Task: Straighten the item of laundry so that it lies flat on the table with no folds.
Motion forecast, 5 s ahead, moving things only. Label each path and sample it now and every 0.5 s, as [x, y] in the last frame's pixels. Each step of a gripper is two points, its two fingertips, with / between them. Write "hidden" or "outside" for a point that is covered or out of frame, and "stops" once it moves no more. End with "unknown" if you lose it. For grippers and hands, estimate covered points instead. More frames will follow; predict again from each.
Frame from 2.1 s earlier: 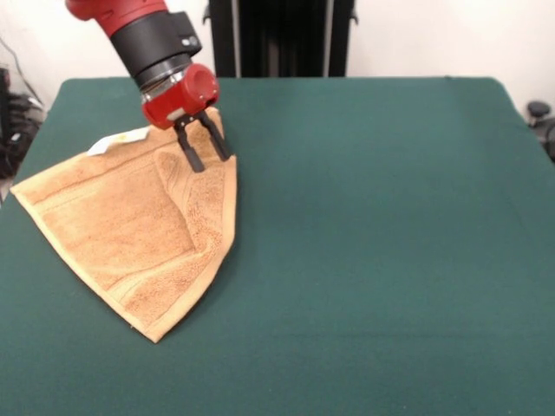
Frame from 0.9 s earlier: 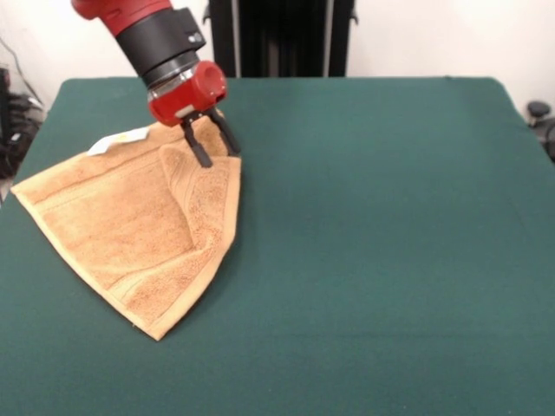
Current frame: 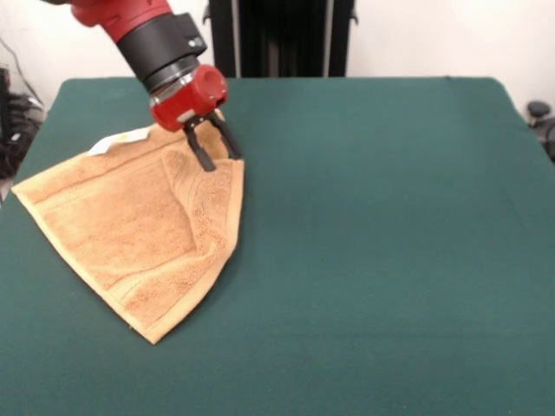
orange towel: [143, 219] [140, 222] [140, 223] [141, 223] [142, 223] [142, 224] [145, 229] [151, 230] stops
gripper: [232, 157]/[213, 167] [222, 164]/[206, 174] [221, 165]/[207, 175] [222, 165]/[208, 174] [226, 164]/[212, 174] [226, 165]/[212, 175] [226, 169]/[215, 179] [243, 172]/[231, 183] [284, 165]/[266, 178] [303, 160]/[284, 173] [293, 179]/[274, 190]

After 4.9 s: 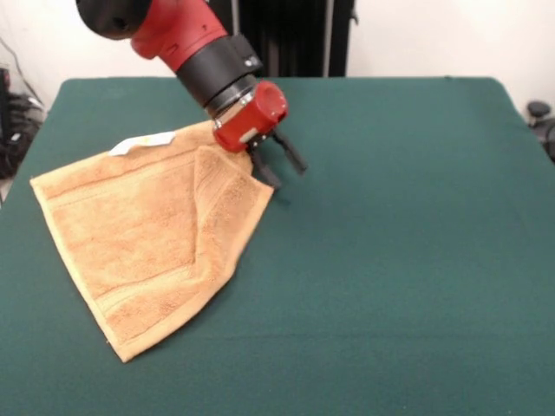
gripper: [300, 168]/[280, 181] [263, 203]/[244, 215] [240, 203]/[215, 215] [265, 187]/[238, 199] [270, 178]/[242, 192] [273, 172]/[246, 181] [278, 169]/[254, 173] [266, 169]/[243, 172] [242, 172]/[222, 175] [192, 198]/[172, 204] [185, 203]/[158, 212]

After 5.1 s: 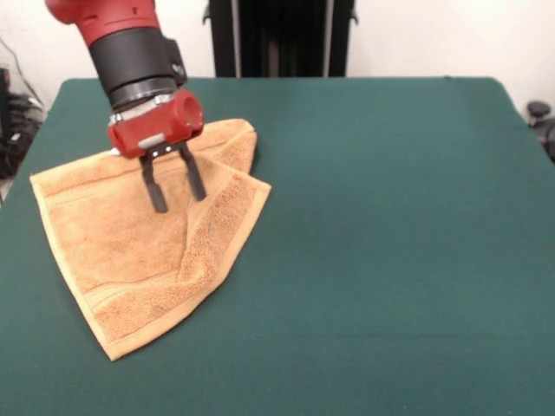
gripper: [191, 200]/[163, 209] [242, 154]/[216, 170] [249, 148]/[224, 165] [207, 188]/[181, 201] [78, 209]/[51, 212] [107, 208]/[78, 209] [142, 198]/[111, 203] [147, 195]/[118, 199] [137, 204]/[109, 207] [56, 207]/[27, 209] [113, 197]/[75, 201]

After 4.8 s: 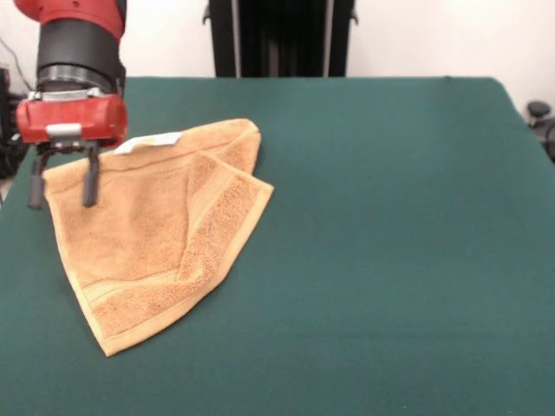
gripper: [78, 202]/[40, 204] [153, 177]/[119, 186] [187, 161]/[158, 173] [202, 155]/[175, 168] [240, 144]/[215, 161] [259, 169]/[233, 187] [236, 208]/[209, 224] [258, 191]/[230, 208] [275, 176]/[249, 194] [249, 216]/[219, 230] [214, 245]/[175, 258]

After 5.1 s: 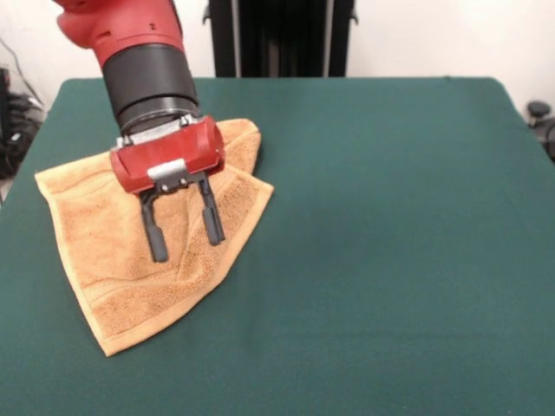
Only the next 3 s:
gripper: [214, 244]/[174, 258] [148, 209]/[107, 217] [118, 150]/[82, 156] [120, 134]/[87, 139] [111, 138]/[85, 141] [131, 126]/[106, 130] [171, 95]/[142, 103]

